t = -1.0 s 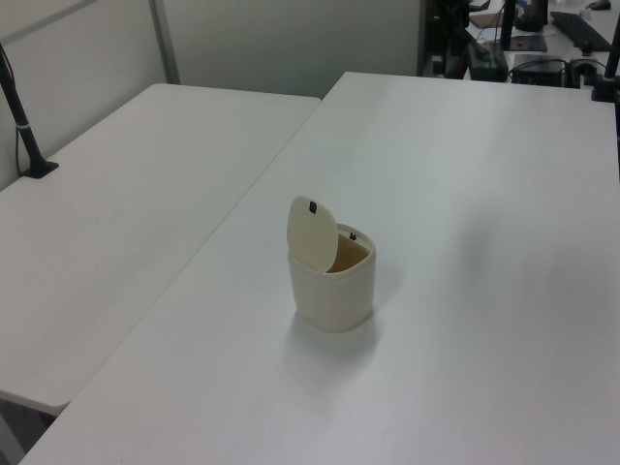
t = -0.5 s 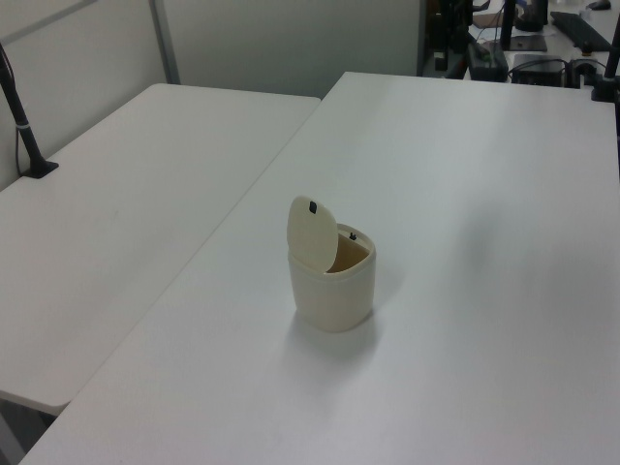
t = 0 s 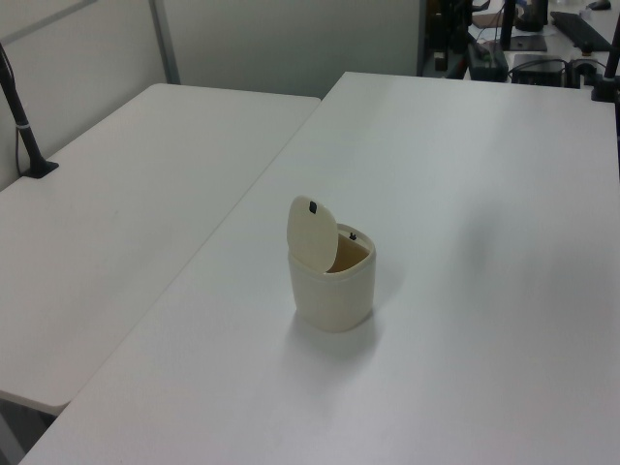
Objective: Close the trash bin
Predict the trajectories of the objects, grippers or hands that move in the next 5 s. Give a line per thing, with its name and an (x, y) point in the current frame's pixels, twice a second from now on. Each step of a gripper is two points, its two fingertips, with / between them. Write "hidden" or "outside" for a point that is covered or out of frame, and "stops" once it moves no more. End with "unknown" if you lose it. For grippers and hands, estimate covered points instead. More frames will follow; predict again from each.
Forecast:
cream trash bin lid: (313, 234) (313, 234) (313, 234) (313, 234) (313, 234) (313, 234) (313, 234) (313, 234) (315, 234) (321, 236) (328, 242)
gripper: (459, 55)/(442, 71) (454, 63)/(446, 74) (447, 79)/(447, 79) (431, 105)/(431, 106) (377, 140)/(377, 140) (342, 141)/(342, 141) (313, 175)/(313, 176) (292, 199)/(292, 199) (304, 208)/(304, 208) (321, 214)/(321, 214) (339, 227)/(340, 227)

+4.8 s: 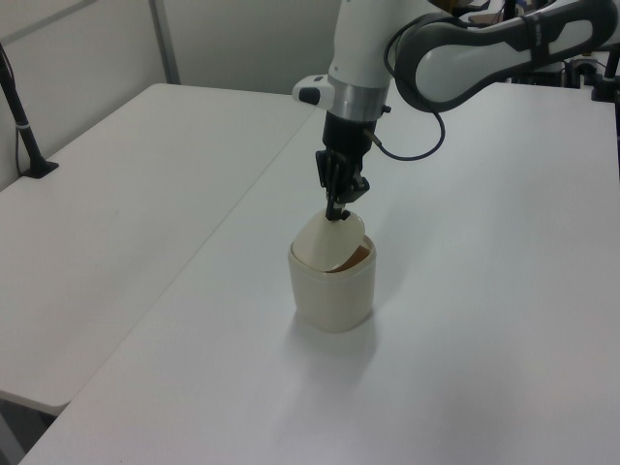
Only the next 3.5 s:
gripper: (331, 219)/(332, 219) (347, 239)/(347, 239) (347, 240)/(347, 241) (346, 236)/(347, 236) (368, 160)/(371, 163) (419, 89)/(422, 101) (454, 63)/(432, 80) (452, 55)/(428, 72)

